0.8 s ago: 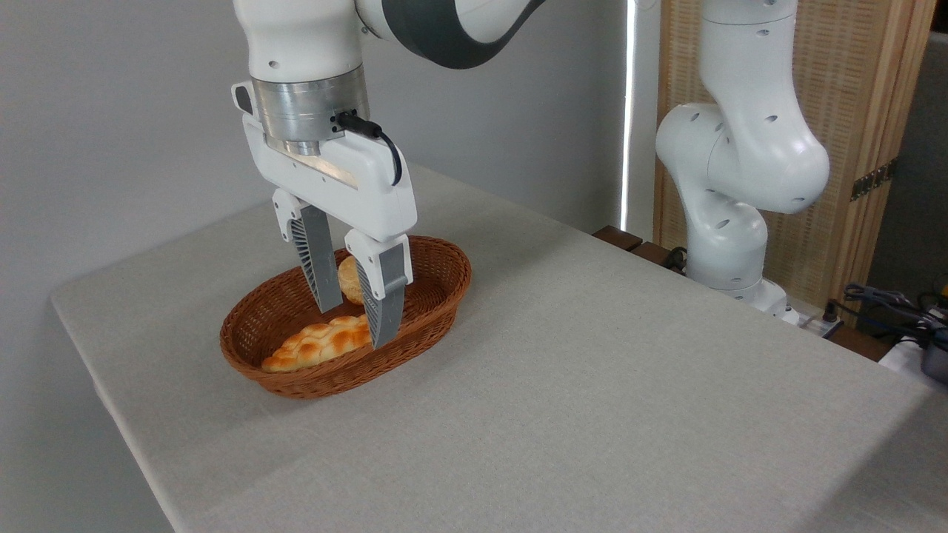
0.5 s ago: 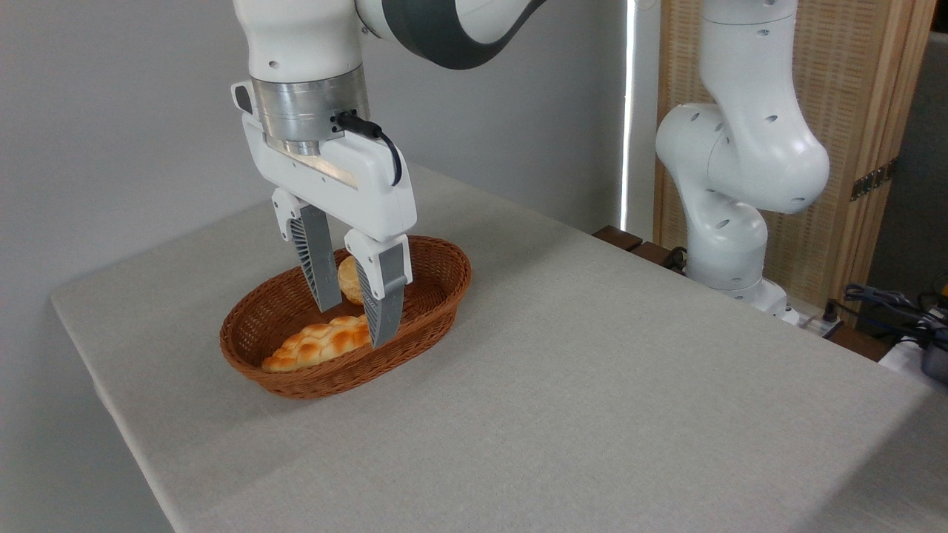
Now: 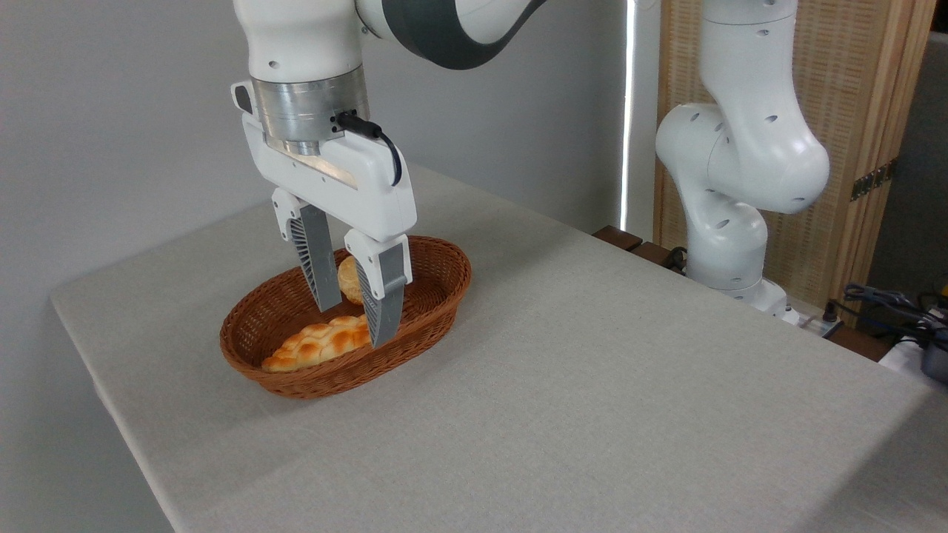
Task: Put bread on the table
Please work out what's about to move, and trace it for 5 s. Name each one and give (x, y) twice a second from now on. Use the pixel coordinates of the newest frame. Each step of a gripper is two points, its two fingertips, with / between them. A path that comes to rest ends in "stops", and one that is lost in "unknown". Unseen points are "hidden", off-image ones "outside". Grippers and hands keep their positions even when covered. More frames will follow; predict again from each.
robot gripper: (329, 309)/(379, 346) (329, 309)/(379, 346) (329, 309)/(379, 346) (331, 309)/(381, 346) (329, 298)/(378, 334) (325, 279)/(372, 316) (322, 261)/(365, 297) (331, 245)/(369, 280) (343, 249)/(376, 281) (348, 259)/(377, 288) (351, 267)/(375, 292)

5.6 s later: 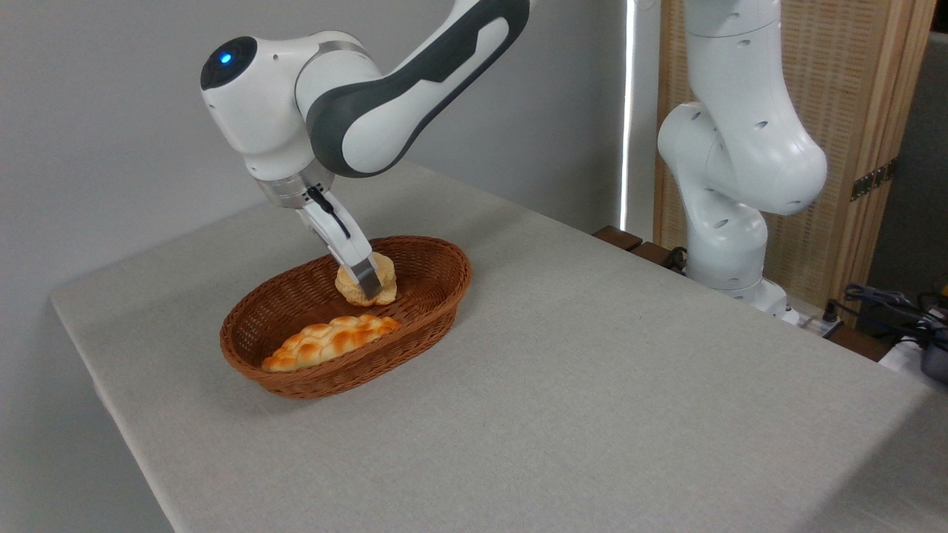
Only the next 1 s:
round bread roll: (366, 278) (370, 293) (375, 308)
robot gripper: (354, 277)/(373, 296) (353, 287)/(379, 308) (353, 298)/(386, 321)

